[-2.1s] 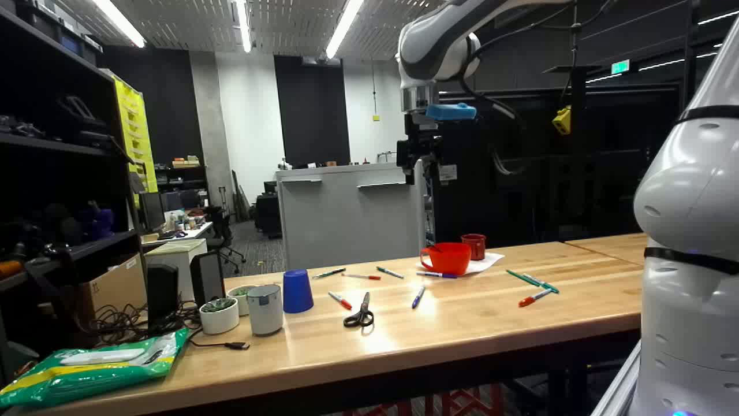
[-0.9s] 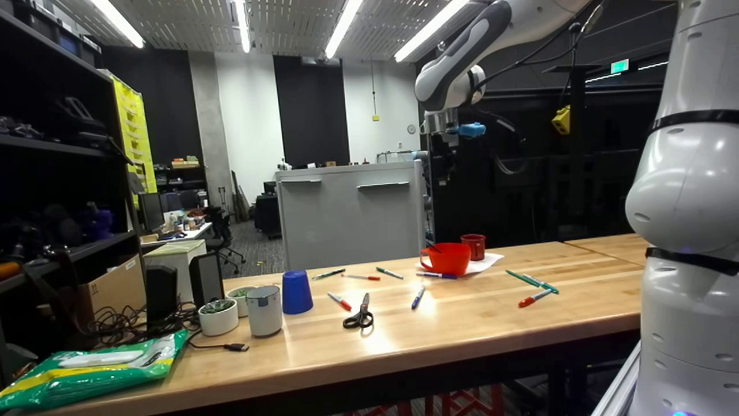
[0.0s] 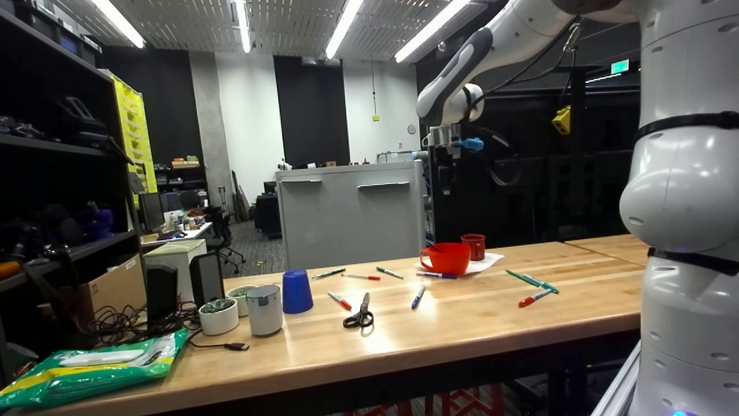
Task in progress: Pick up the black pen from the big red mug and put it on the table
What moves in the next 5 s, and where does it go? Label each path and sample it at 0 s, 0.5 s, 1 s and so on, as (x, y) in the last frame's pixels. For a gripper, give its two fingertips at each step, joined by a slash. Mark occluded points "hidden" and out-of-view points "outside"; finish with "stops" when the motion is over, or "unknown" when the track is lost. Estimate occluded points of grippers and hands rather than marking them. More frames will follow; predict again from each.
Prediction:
black pen: (443, 255) (443, 255) (443, 255) (443, 255) (443, 255) (443, 255) (443, 255) (443, 255) (443, 254) (443, 243) (456, 226)
gripper: (453, 198)/(449, 203) (449, 210)/(446, 216) (449, 213)/(445, 219) (450, 235)/(445, 240) (449, 243)/(444, 248) (443, 248)/(438, 253) (443, 252)/(438, 257) (441, 257)/(439, 260) (438, 256)/(438, 257) (437, 245)/(437, 246) (447, 226)/(446, 226)

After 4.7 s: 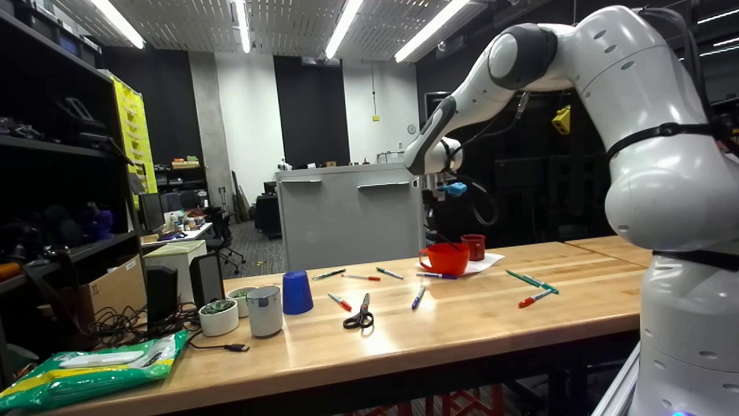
black pen: (443, 238) (463, 220) (451, 227) (436, 237) (422, 246) (408, 258) (394, 267) (376, 274) (361, 276) (357, 285) (357, 285)
gripper: (437, 239)/(437, 240) (454, 220)/(453, 221) (448, 221)/(448, 221) (428, 237)/(428, 237) (417, 254)/(418, 253) (408, 265)/(409, 264) (390, 276)/(391, 275) (368, 281)/(369, 281) (357, 281)/(357, 281) (351, 278)/(355, 280) (348, 268)/(355, 272)

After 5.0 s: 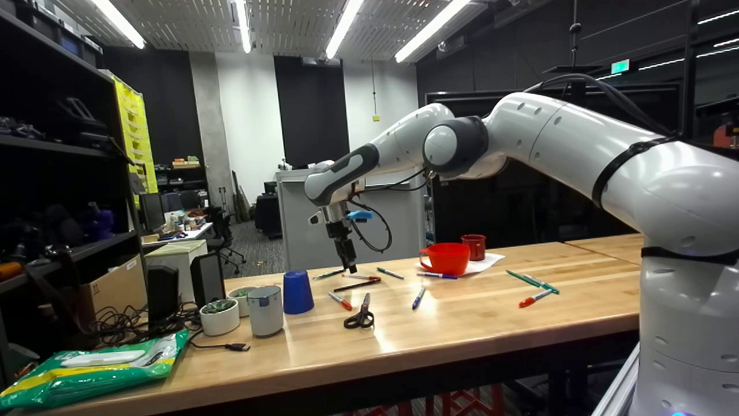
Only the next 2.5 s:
gripper: (348, 268)/(355, 272) (363, 249)/(360, 257) (385, 239)/(374, 249) (418, 233)/(404, 241) (459, 239)/(441, 243) (474, 241)/(454, 244)

